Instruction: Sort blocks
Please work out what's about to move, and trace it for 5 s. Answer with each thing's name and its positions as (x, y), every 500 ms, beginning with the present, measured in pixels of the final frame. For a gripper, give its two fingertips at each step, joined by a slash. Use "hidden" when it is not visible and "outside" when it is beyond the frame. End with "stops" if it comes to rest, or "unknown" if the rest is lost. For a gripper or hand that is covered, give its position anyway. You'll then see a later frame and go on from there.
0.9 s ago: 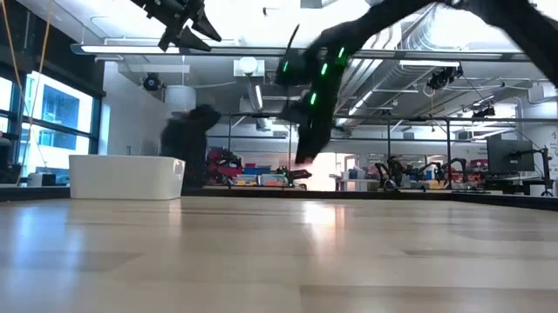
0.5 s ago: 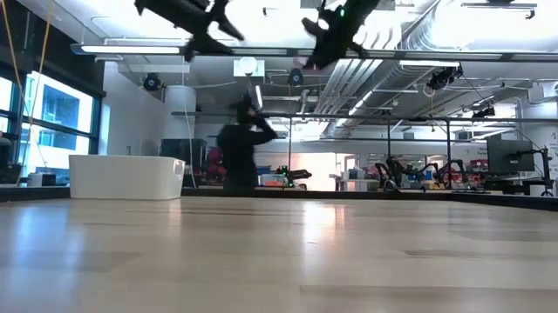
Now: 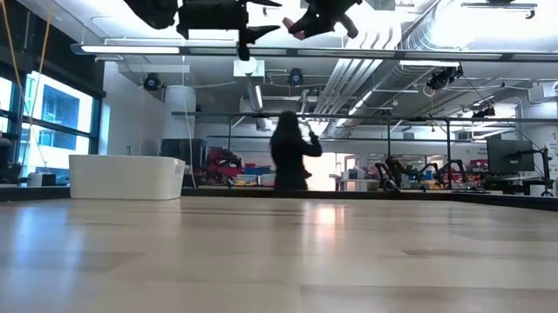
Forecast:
pink block: (294, 29) (288, 26) (285, 29) (256, 52) (210, 89) (163, 125) hidden hidden hidden hidden hidden
robot's left gripper: (280, 25)/(281, 7) (281, 31)/(285, 14) (282, 33)/(286, 17) (279, 42)/(280, 40) (177, 102)/(179, 102) (154, 128)/(156, 127) (148, 131)/(162, 126) (200, 82)/(203, 62) (196, 59)/(196, 40) (162, 65)/(162, 65) (143, 63)/(143, 63)
robot's right gripper: (300, 36)/(300, 36) (293, 33)/(293, 33) (288, 34)/(288, 34) (287, 28)/(295, 35) (306, 38)/(320, 47) (309, 40)/(322, 50) (321, 7)/(333, 21) outside/(389, 9) outside outside outside

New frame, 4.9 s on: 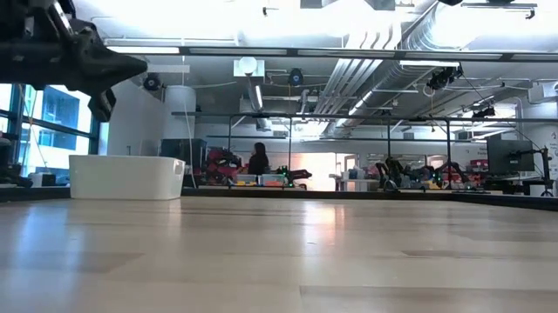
robot's left gripper: (147, 68)/(147, 68) (140, 60)/(140, 60) (140, 60)/(140, 60) (140, 60)/(140, 60) (140, 60)/(140, 60) (140, 60)/(140, 60) (135, 62)/(135, 62) (135, 68)/(134, 68) stops
robot's right gripper: outside outside (449, 5)/(449, 5) (466, 19)/(466, 19) (448, 76)/(448, 76) (446, 82)/(446, 82) (446, 72)/(446, 72) stops

